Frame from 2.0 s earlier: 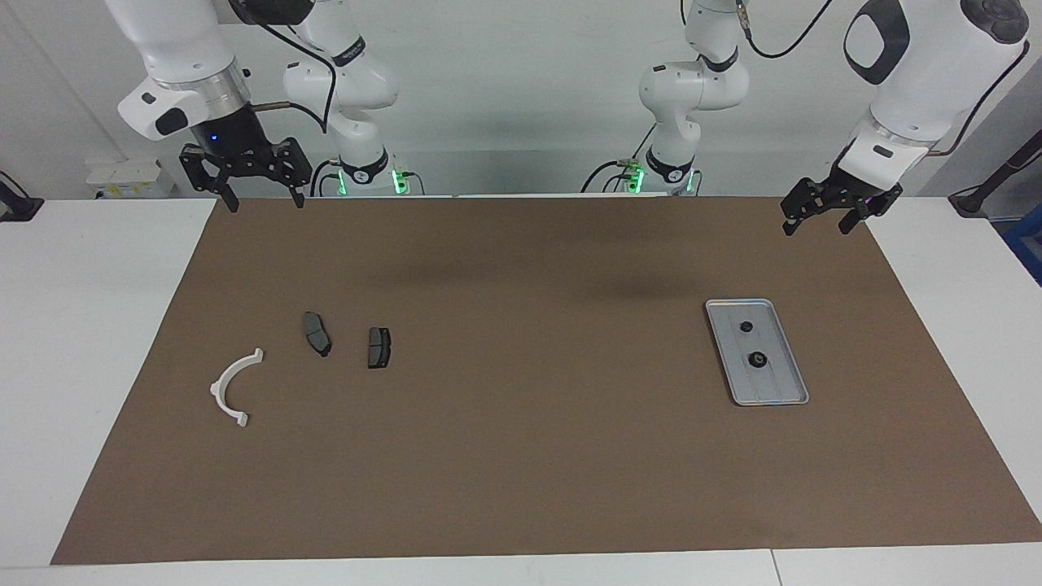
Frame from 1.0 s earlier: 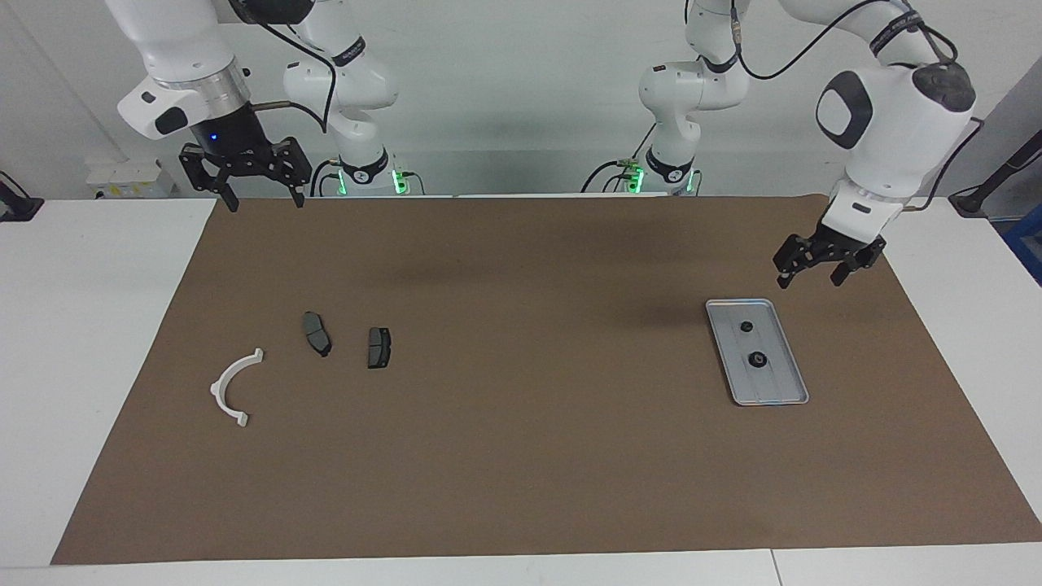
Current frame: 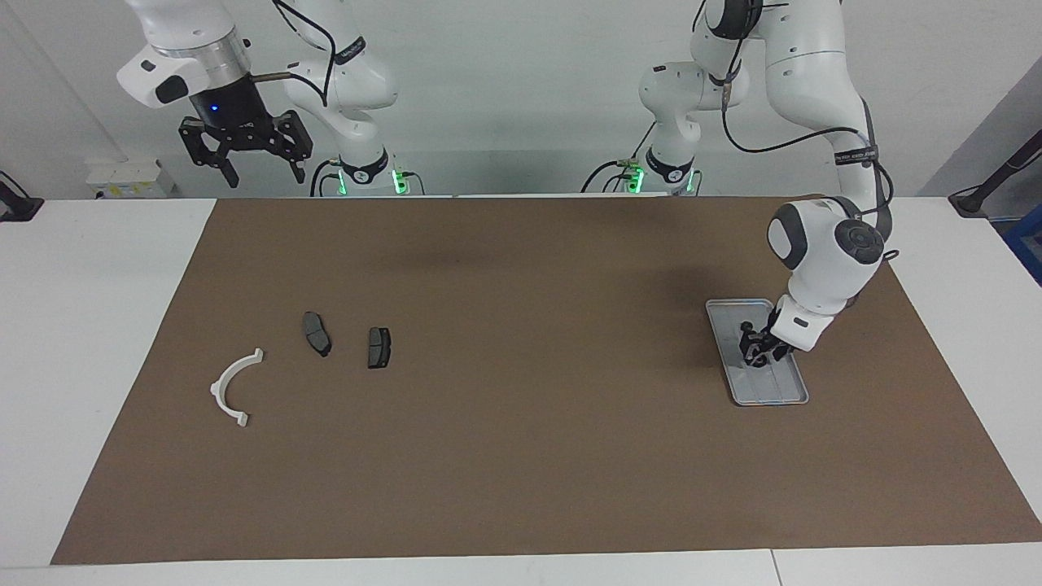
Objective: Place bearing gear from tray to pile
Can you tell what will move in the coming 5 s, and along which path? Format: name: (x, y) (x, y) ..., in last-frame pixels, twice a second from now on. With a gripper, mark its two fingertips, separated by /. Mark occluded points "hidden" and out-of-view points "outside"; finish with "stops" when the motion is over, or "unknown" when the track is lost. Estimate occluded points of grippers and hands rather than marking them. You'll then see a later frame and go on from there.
large black bearing gear: (757, 360) (757, 360) (757, 360) (757, 360) (658, 358) (585, 352) stops
robot's left gripper: (749, 364)/(777, 359) (750, 364)/(774, 360) (749, 364)/(771, 361) (751, 364)/(766, 362) (666, 364)/(682, 358) (572, 354)/(587, 348) (576, 360)/(590, 354) (580, 358)/(610, 345) (699, 347)/(742, 339) (737, 335)/(771, 332) (735, 330)/(760, 327)
robot's right gripper: (237, 183)/(298, 179) (239, 181)/(301, 177) (238, 181)/(300, 177) (239, 181)/(301, 176) (241, 180)/(303, 176) (241, 181)/(303, 176) (242, 181)/(304, 176) (259, 183)/(320, 179) (345, 217)/(400, 217) (450, 266)/(497, 274) (516, 306)/(560, 319)

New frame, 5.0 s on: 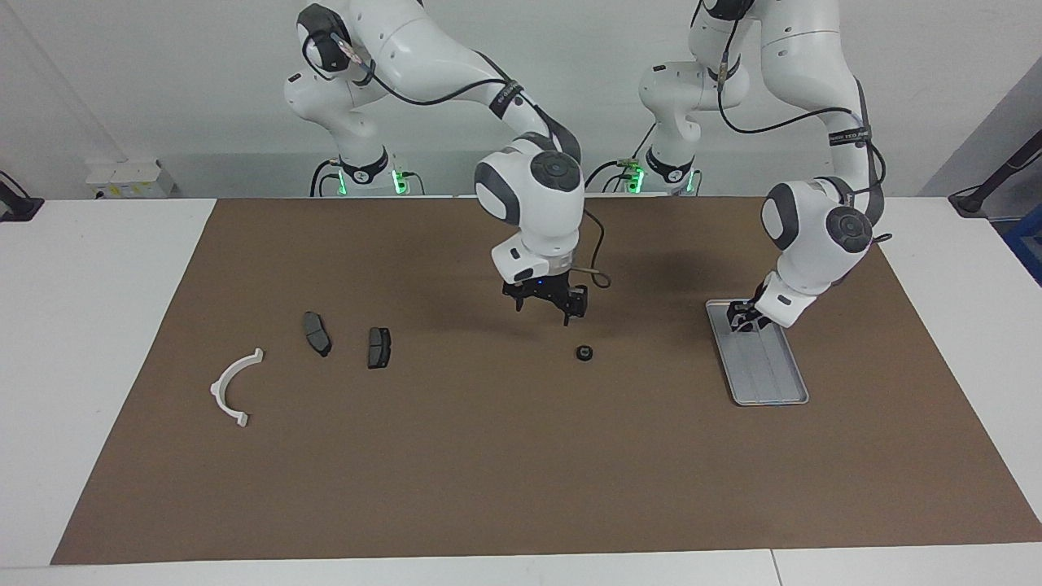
large black bearing gear: (583, 353) (583, 353) (583, 353) (583, 353) (583, 353) (584, 353) (558, 353) (460, 360) (344, 387) (313, 414) (311, 427)
small black bearing gear: (746, 326) (746, 326) (746, 326) (746, 326) (746, 326) (746, 326) (745, 326) (726, 330) (653, 337) (590, 343) (579, 352)
robot's left gripper: (735, 330)/(760, 327) (733, 329)/(755, 326) (733, 327)/(754, 325) (734, 327)/(752, 325) (734, 327)/(751, 325) (736, 327)/(752, 325) (738, 328)/(750, 327) (743, 333)/(753, 331) (646, 337)/(656, 334) (573, 357)/(583, 352) (571, 357)/(581, 353)
robot's right gripper: (521, 310)/(564, 323) (552, 329)/(595, 342) (561, 336)/(602, 347) (563, 342)/(601, 353) (568, 347)/(602, 356) (578, 354)/(594, 358) (563, 355)/(579, 360) (449, 351)/(469, 352) (320, 387)/(342, 383) (307, 415)/(327, 411) (300, 429)/(319, 425)

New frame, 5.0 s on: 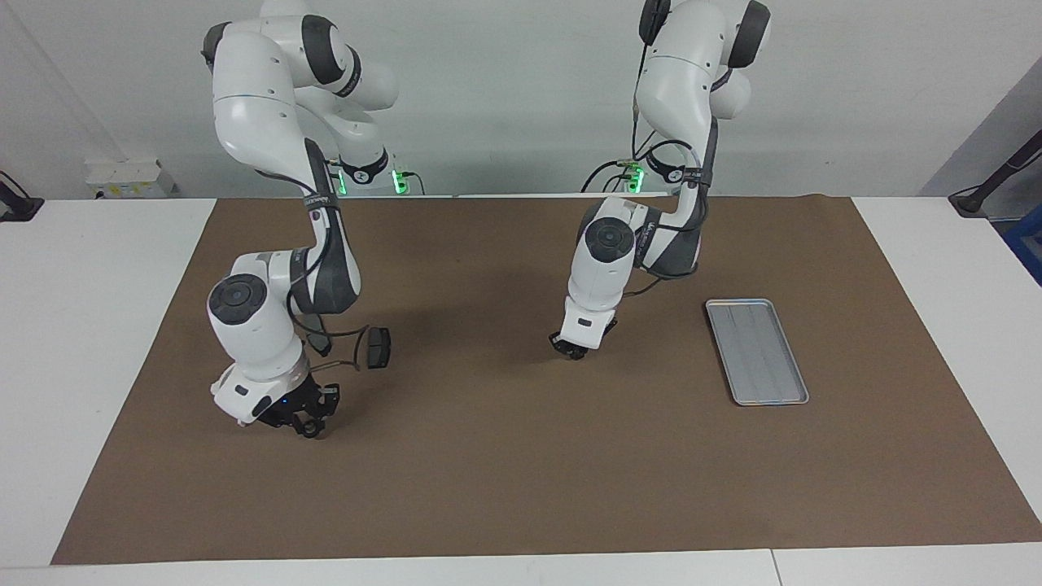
small black bearing gear: (578, 353) (580, 353) (580, 353) (580, 353) (580, 353) (580, 353) (580, 353) (580, 353) (579, 353) (541, 365) (470, 390)
robot's left gripper: (571, 357)/(581, 353) (571, 357)/(582, 351) (645, 346)/(681, 325) (778, 240)/(819, 226) (778, 229)/(820, 217) (782, 246)/(825, 234) stops
robot's right gripper: (300, 430)/(319, 426) (295, 431)/(332, 422) (314, 403)/(366, 395) (441, 336)/(489, 343) (528, 303)/(572, 315) (547, 325)/(590, 338) (552, 337)/(594, 350) (556, 344)/(595, 357) (567, 354)/(583, 358) (565, 358)/(576, 361) (462, 391)/(475, 392)

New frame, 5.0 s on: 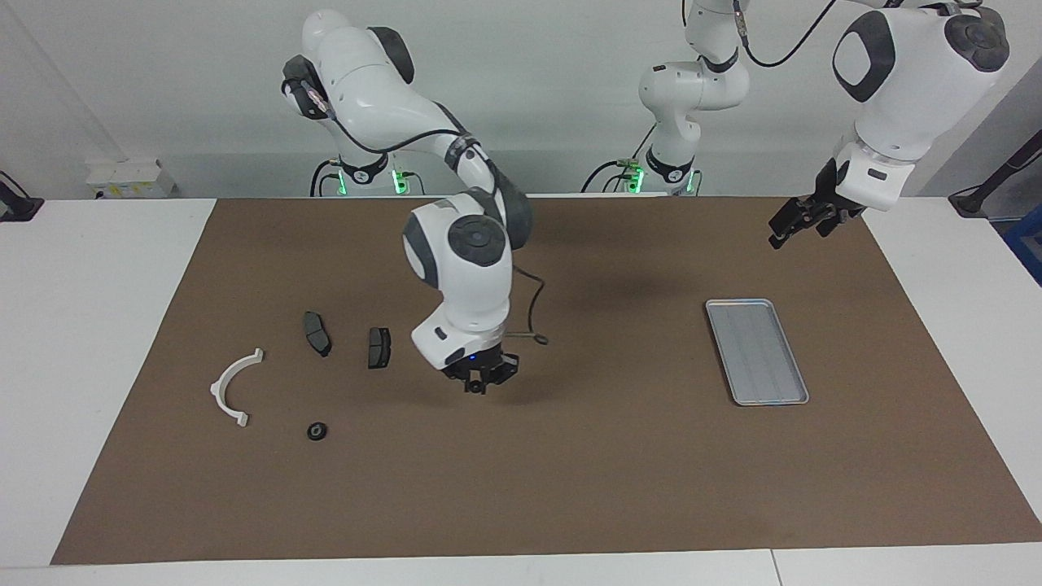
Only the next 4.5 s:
small black bearing gear: (475, 387) (400, 423) (374, 439) stops
robot's right gripper: (469, 389)/(482, 390) (377, 437)/(390, 436) (365, 443)/(377, 441) (354, 439)/(390, 434) (339, 434)/(391, 428) (326, 427)/(380, 422) (272, 337)/(332, 332) (252, 212)/(315, 209) (236, 207)/(298, 203) (239, 206)/(301, 202)

